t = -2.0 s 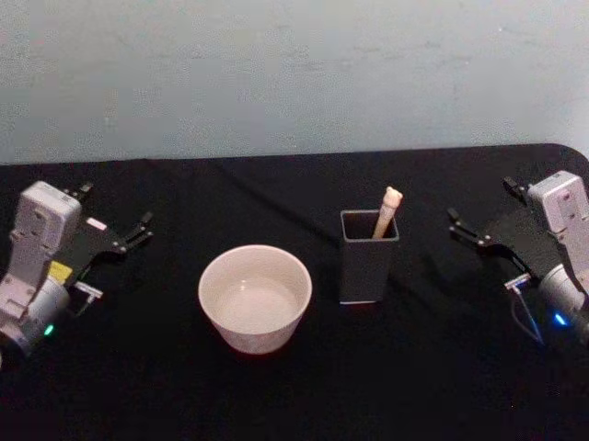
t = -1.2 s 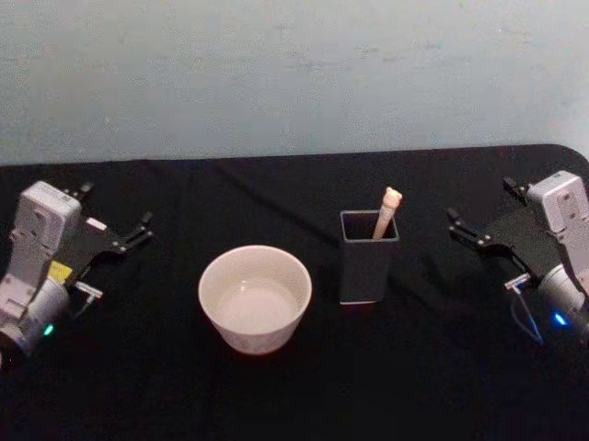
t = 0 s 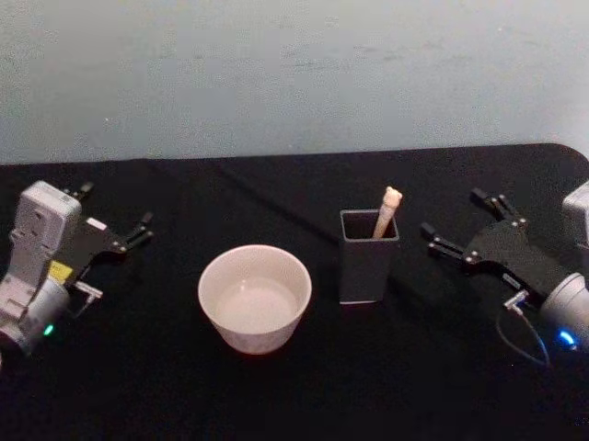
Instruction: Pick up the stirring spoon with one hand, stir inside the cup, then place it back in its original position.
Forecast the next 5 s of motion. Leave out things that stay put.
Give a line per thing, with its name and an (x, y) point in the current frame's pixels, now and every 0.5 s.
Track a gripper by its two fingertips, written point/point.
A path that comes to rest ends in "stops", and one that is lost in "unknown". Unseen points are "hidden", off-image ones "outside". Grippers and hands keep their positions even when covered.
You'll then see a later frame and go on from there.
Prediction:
robot's right gripper: (427, 228)/(475, 195) (400, 219)/(443, 185) (390, 210)/(430, 179) (384, 212)/(423, 183) (379, 212)/(418, 183) (380, 212)/(418, 183) (381, 210)/(416, 183) (389, 204)/(408, 189) (396, 201)/(404, 194) stops

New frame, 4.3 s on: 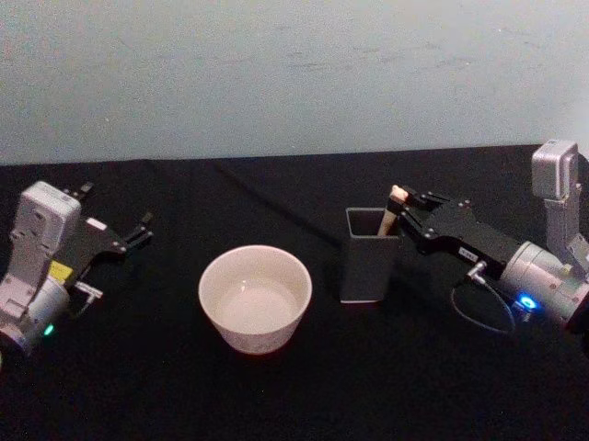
metal spoon with cream handle: (378, 243) (379, 240) (382, 233) (390, 207) (387, 181) (383, 155) (349, 154) (311, 178) (284, 204) (275, 225) (265, 246)
robot's right gripper: (396, 201)/(404, 194) (396, 201)/(404, 194) (402, 190)/(410, 183) (420, 163)/(429, 157) (439, 128)/(448, 122) (419, 99)/(429, 93) (375, 103)/(384, 97) (330, 126)/(339, 120) (296, 154)/(304, 147) (278, 185)/(286, 175) (264, 211)/(272, 201)

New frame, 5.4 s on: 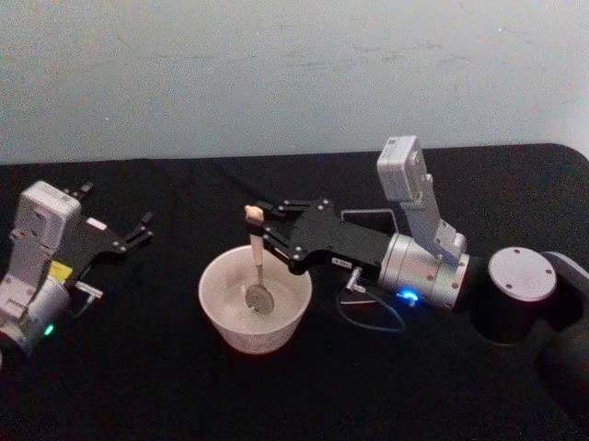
metal spoon with cream handle: (258, 263) (258, 263) (258, 263) (233, 265) (237, 257) (247, 262) (247, 273) (247, 256) (249, 266) (251, 276) (260, 265)
robot's right gripper: (253, 221)/(260, 211) (253, 221)/(260, 210) (253, 221)/(260, 210) (220, 225)/(227, 214) (227, 212)/(234, 202) (255, 214)/(263, 204) (238, 235)/(245, 224) (243, 212)/(251, 203) (271, 214)/(279, 205) (255, 235)/(263, 225) (249, 215)/(257, 206)

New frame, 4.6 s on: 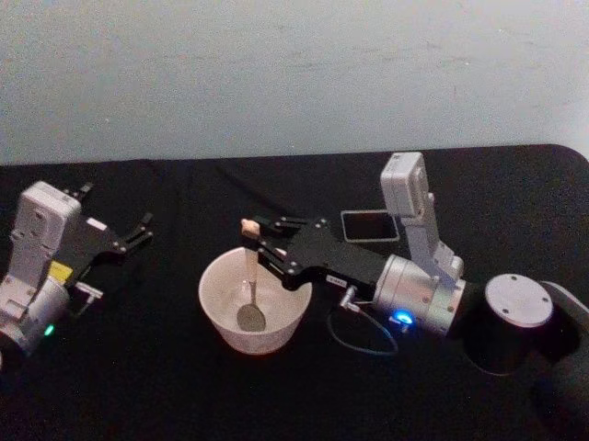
metal spoon with cream handle: (251, 278) (262, 262) (266, 268) (257, 269) (258, 253) (270, 233) (300, 200) (347, 179) (366, 182) (377, 191) (382, 201)
robot's right gripper: (249, 235)/(257, 225) (254, 211)/(262, 202) (271, 225)/(279, 215) (249, 229)/(257, 220) (262, 208)/(271, 199) (275, 185)/(284, 177) (312, 148)/(322, 141) (369, 128)/(380, 121) (407, 130)/(418, 124) (412, 135)/(423, 130) (400, 154)/(410, 149)

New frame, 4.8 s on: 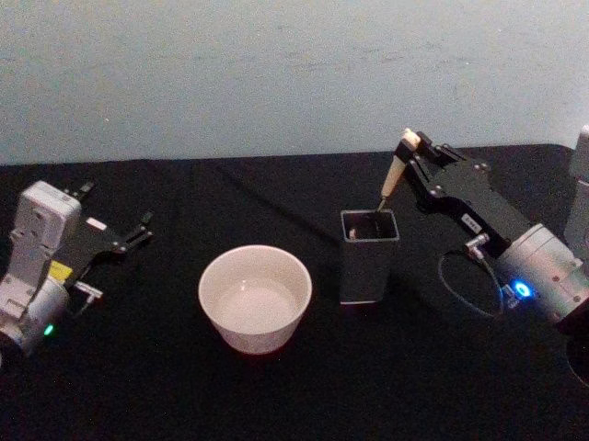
metal spoon with cream handle: (384, 196) (380, 210) (376, 224) (375, 230) (375, 231) (377, 244) stops
robot's right gripper: (406, 146)/(417, 141) (395, 167)/(406, 163) (392, 181)/(402, 177) (394, 184)/(404, 181) (394, 185)/(404, 181) (383, 187)/(411, 176) (375, 189)/(420, 172) (436, 143)/(495, 130) (448, 207)/(505, 202) stops

